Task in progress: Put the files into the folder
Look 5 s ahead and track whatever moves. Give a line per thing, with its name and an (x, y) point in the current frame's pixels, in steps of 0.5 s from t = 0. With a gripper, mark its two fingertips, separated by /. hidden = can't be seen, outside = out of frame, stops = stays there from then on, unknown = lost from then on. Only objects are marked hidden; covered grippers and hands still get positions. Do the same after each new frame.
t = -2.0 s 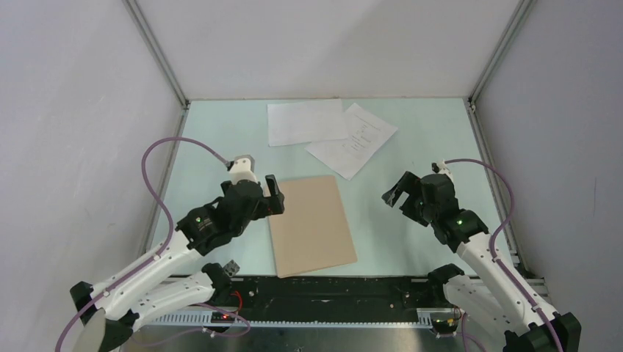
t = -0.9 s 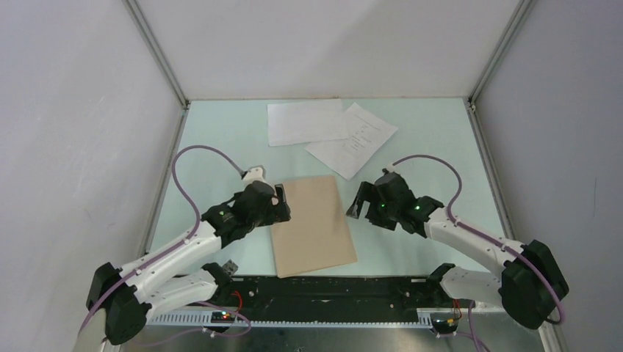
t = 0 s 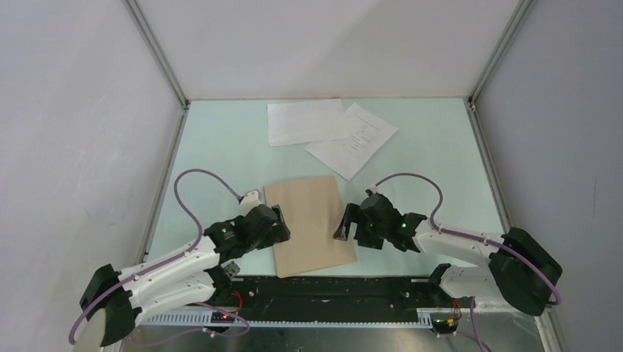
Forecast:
tan folder: (311, 226) (311, 226) (311, 226) (310, 225) (309, 225) (309, 225) (308, 224) (307, 224) (314, 219) (320, 213) (324, 207)
robot's left gripper: (262, 239)/(288, 231) (264, 236)/(289, 228) (251, 202)/(276, 192) (252, 182)/(274, 172) (256, 186)/(277, 177) (258, 188)/(276, 179) (259, 189)/(276, 180) (260, 189)/(275, 181) (264, 190)/(275, 184) (271, 191)/(279, 186) (268, 189)/(284, 181)
robot's right gripper: (335, 236)/(358, 243) (334, 255)/(356, 263) (330, 256)/(348, 269) (322, 253)/(334, 270) (315, 249)/(324, 267) (319, 246)/(327, 264) (318, 252)/(330, 270) (319, 245)/(329, 262) (325, 234)/(334, 249) (325, 227)/(337, 234) (327, 228)/(327, 228)

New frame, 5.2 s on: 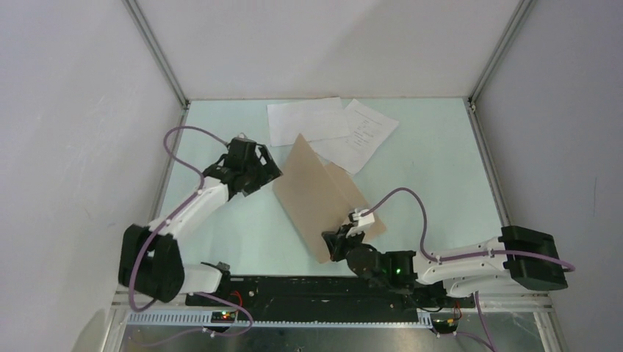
tan folder: (324, 202) (322, 206) (319, 210) (316, 214) (304, 223) (295, 230) (293, 231) (299, 232) (319, 236) (331, 230) (341, 226)
robot's left gripper: (260, 186)/(281, 173) (248, 166)/(264, 147) (262, 172)/(276, 158) (249, 197)/(264, 187) (219, 220)/(241, 205) (209, 221)/(235, 203) (202, 222)/(228, 204) (208, 214)/(234, 197) (218, 206)/(244, 191) (228, 201)/(253, 186) (239, 187)/(263, 173)
robot's right gripper: (324, 232)/(324, 232) (310, 236)/(310, 236) (301, 240)/(301, 240) (292, 261)/(308, 244) (294, 260)/(314, 237) (292, 231)/(310, 220) (294, 227)/(299, 223) (302, 230)/(305, 229) (326, 235)/(329, 235) (340, 224)/(342, 224) (335, 225)/(353, 224)

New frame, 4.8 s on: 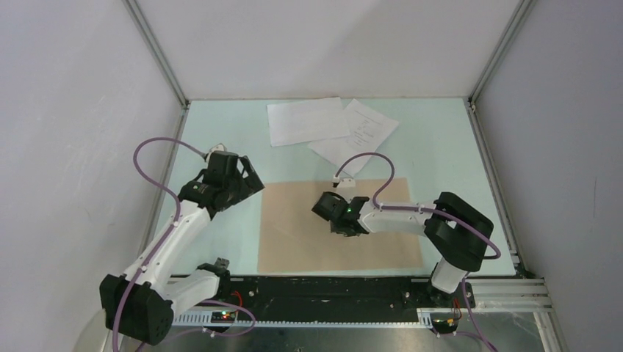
faintly printed white sheet: (308, 122) (308, 122) (308, 122) (308, 122) (308, 122) (308, 122) (307, 121) (306, 120) (305, 132) (328, 178) (354, 227)
robot's left gripper: (235, 198)/(260, 184) (249, 155)/(273, 141) (260, 120)/(279, 106) (278, 120)/(291, 106) (276, 128)/(287, 111) (276, 128)/(287, 111) (277, 127)/(287, 110) (278, 127)/(289, 110) (265, 99)/(282, 83) (271, 124)/(288, 122) (312, 159)/(317, 174)
robot's right gripper: (339, 224)/(348, 224) (337, 193)/(356, 197) (336, 133)/(348, 143) (339, 123)/(348, 134) (346, 122)/(356, 134) (344, 122)/(353, 133) (340, 121)/(348, 131) (333, 116)/(334, 117) (325, 112)/(325, 112) (346, 186)/(346, 186) (359, 232)/(359, 232)

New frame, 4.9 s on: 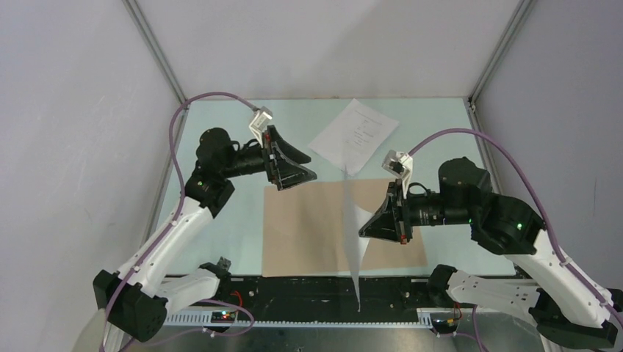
faintly printed white sheet: (354, 228) (348, 223) (344, 215) (343, 191) (334, 162) (346, 147) (341, 158) (343, 198) (342, 206) (340, 210) (337, 212)
robot's left gripper: (311, 158)/(316, 173) (317, 166)/(316, 187) (335, 182)/(328, 205) (331, 195)/(330, 196) (323, 166)/(323, 166) (332, 145)/(332, 145) (324, 148)/(329, 153) (261, 220)/(281, 207) (247, 231)/(266, 215) (247, 228)/(268, 213) (252, 232)/(267, 221)
robot's right gripper: (359, 231)/(359, 231) (366, 229)/(366, 229) (368, 216)/(368, 216) (388, 193)/(390, 192) (367, 180)/(382, 163) (359, 171)/(363, 154) (354, 160)/(354, 160) (347, 200)/(347, 200) (347, 204)/(347, 204) (345, 213)/(345, 213) (343, 210)/(343, 210)

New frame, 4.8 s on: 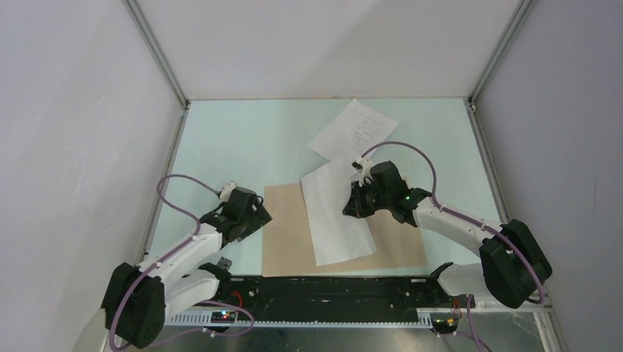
faintly printed white sheet: (338, 212) (335, 213) (327, 216) (320, 218) (315, 220) stops
robot's left gripper: (250, 230)/(268, 217) (262, 236)/(267, 233) (266, 236)/(266, 236) (267, 236)/(267, 236) stops
robot's right gripper: (344, 211)/(344, 211) (345, 212)/(345, 212) (337, 216)/(337, 216) (330, 217)/(330, 217) (324, 220)/(324, 220) (321, 223)/(321, 223) (321, 223)/(328, 223) (330, 219)/(330, 219) (334, 220)/(334, 220) (330, 219)/(330, 219) (335, 217)/(335, 217)

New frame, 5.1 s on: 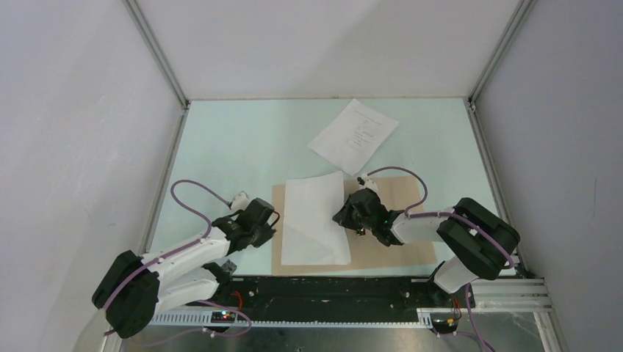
robot's left gripper: (271, 234)/(271, 234) (272, 234)/(272, 234) (272, 233)/(272, 233) (274, 232)/(274, 232) (273, 221)/(274, 221) (275, 216)/(275, 216) (276, 213)/(276, 213) stops
robot's right gripper: (334, 217)/(334, 217) (327, 221)/(327, 221) (329, 220)/(329, 220) (331, 221)/(331, 221) (331, 222)/(331, 222) (331, 223)/(331, 223) (332, 223)/(332, 223) (332, 224)/(332, 224) (324, 222)/(324, 222) (322, 228)/(322, 228) (324, 225)/(329, 224)

